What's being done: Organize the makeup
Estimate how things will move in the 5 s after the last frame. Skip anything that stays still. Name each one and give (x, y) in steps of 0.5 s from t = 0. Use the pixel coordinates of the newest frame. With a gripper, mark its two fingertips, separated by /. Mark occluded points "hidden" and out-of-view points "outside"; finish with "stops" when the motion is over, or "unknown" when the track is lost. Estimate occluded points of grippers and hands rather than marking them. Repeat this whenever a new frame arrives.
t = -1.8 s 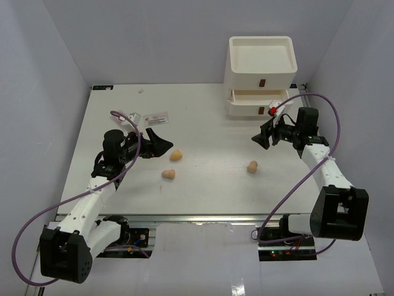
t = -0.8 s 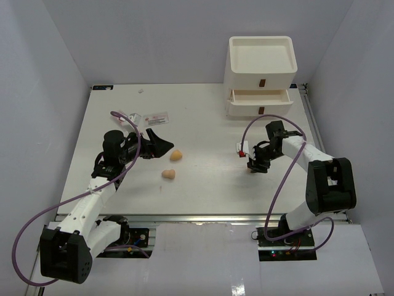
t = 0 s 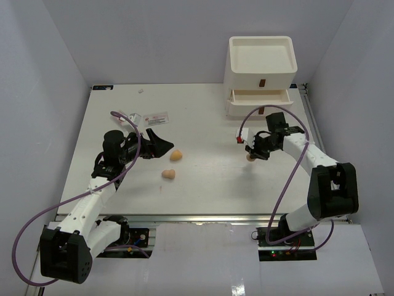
peach makeup sponge: (251, 156) hidden hidden hidden (261, 97) stops
peach makeup sponge: hidden hidden hidden hidden hidden hidden (138, 134) (138, 134) (138, 134) (138, 134) (169, 118)
robot's left gripper: (160, 144)/(173, 144) (160, 144)/(173, 144) (160, 144)/(172, 144) (160, 144)/(172, 144) (160, 144)/(172, 144) (158, 147)/(171, 145) (134, 146)/(144, 136) (127, 142)/(135, 132) (131, 138)/(138, 129) (137, 133)/(138, 132) (159, 121)/(160, 120)
robot's right gripper: (250, 156)/(251, 155) (264, 107)/(264, 106) (274, 96)/(274, 96) (272, 95)/(277, 93) (266, 92)/(278, 88) (245, 115)/(251, 107) (240, 146)/(243, 137) (247, 143)/(251, 134) (248, 143)/(252, 134) (250, 142)/(253, 134) (253, 141)/(257, 133)

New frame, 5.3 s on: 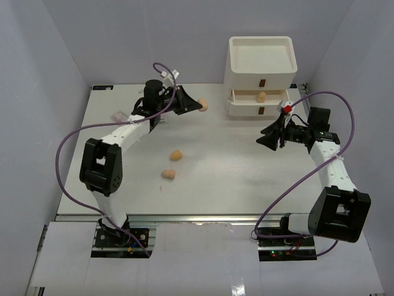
peach makeup sponge: (203, 105) (235, 88) (240, 89) (242, 97) hidden (239, 91) stops
orange teardrop makeup sponge: (176, 155) (176, 155) (176, 155) (176, 155) (176, 155) (176, 155) (176, 155) (176, 155) (176, 154) (177, 154) (229, 106)
robot's left gripper: (200, 106)/(200, 105) (233, 90)/(234, 90) (238, 92)/(239, 92) (238, 94)/(245, 95) (237, 94)/(245, 95) (205, 90)/(215, 93) (138, 134)/(156, 138) (125, 136)/(145, 138) (125, 136)/(145, 138) (126, 136)/(146, 138) (129, 137)/(148, 140)
robot's right gripper: (256, 140)/(260, 132) (258, 141)/(263, 133) (260, 140)/(264, 133) (260, 140)/(265, 133) (259, 142)/(263, 134) (234, 159)/(236, 145) (189, 156)/(189, 140) (173, 161)/(176, 150) (175, 155)/(176, 151) (177, 152)/(177, 152) (224, 105)/(225, 104)

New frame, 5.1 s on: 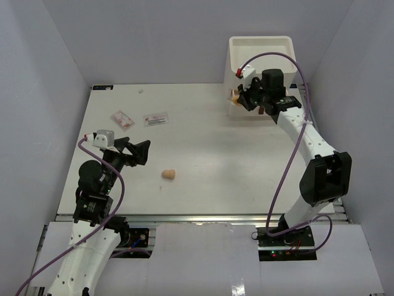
orange teardrop makeup sponge: (236, 99) (250, 98) (250, 101) stops
peach gourd-shaped makeup sponge: (169, 174) (169, 174) (169, 174) (169, 174) (169, 174) (169, 174) (169, 174) (175, 169) (212, 130) (262, 101) hidden
robot's left gripper: (129, 137)/(149, 140) (131, 137)/(150, 140) (134, 137)/(153, 141) (137, 138)/(155, 142) (128, 137)/(148, 139) (114, 138)/(135, 136) (112, 139)/(133, 136) (112, 139)/(132, 136) (118, 138)/(139, 137) (125, 138)/(145, 139) (127, 138)/(146, 139)
robot's right gripper: (237, 101)/(238, 101) (255, 95)/(255, 95) (249, 95)/(258, 90) (232, 110)/(237, 101) (186, 186)/(182, 174) (171, 178)/(170, 166) (168, 177)/(168, 167) (172, 174)/(172, 173) (219, 122)/(219, 121) (270, 99)/(271, 99) (276, 95)/(277, 94)

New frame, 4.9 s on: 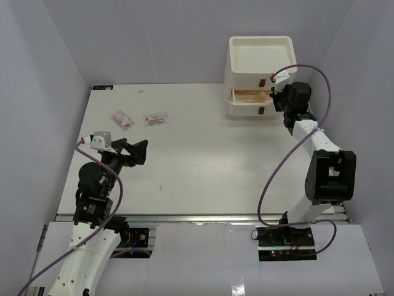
white drawer with brown tab: (260, 102) (260, 102) (260, 102) (260, 102) (259, 99) (258, 94) stops
robot's right gripper: (276, 97)/(277, 96) (273, 95)/(281, 91) (266, 100)/(273, 95) (256, 123)/(256, 123) (256, 122)/(256, 122) (255, 104)/(257, 98) (251, 115)/(256, 108) (250, 116)/(260, 113) (251, 113)/(260, 115) (253, 106)/(263, 109) (255, 108)/(258, 109)

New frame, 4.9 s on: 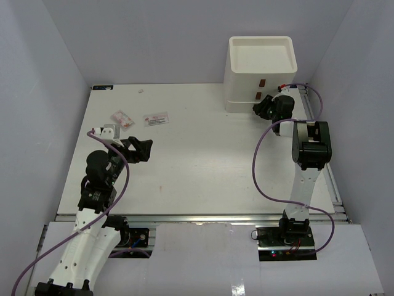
white drawer with brown tab: (254, 107) (256, 112) (257, 115) stops
robot's left gripper: (132, 139)/(151, 140) (132, 139)/(151, 140) (132, 138)/(151, 140) (144, 143)/(161, 144) (151, 139)/(164, 127) (148, 128)/(154, 113) (149, 129)/(153, 113) (150, 127)/(154, 111) (152, 125)/(154, 113) (151, 124)/(156, 110) (144, 117)/(159, 112)
robot's right gripper: (255, 107)/(259, 109) (257, 112)/(257, 112) (259, 127)/(259, 127) (255, 124)/(265, 124) (255, 127)/(265, 118) (259, 136)/(272, 126) (261, 135)/(274, 126) (263, 134)/(277, 125) stops

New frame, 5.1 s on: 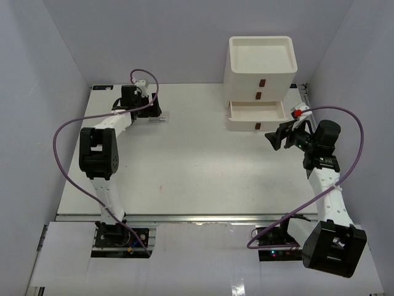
clear flat packet with printed label: (157, 117) (157, 117) (157, 117) (158, 119) (161, 124) (163, 127) (163, 127) (163, 127) (165, 128) (179, 131) (227, 111)
robot's left gripper: (145, 112)/(161, 112) (151, 101)/(162, 114) (151, 101)/(158, 116) (158, 111)/(164, 124) (161, 121)/(166, 133) (163, 120)/(170, 133) (160, 117)/(170, 128) (160, 119)/(171, 129) (163, 121)/(171, 128) (181, 125)/(189, 132) (227, 109)/(232, 121)

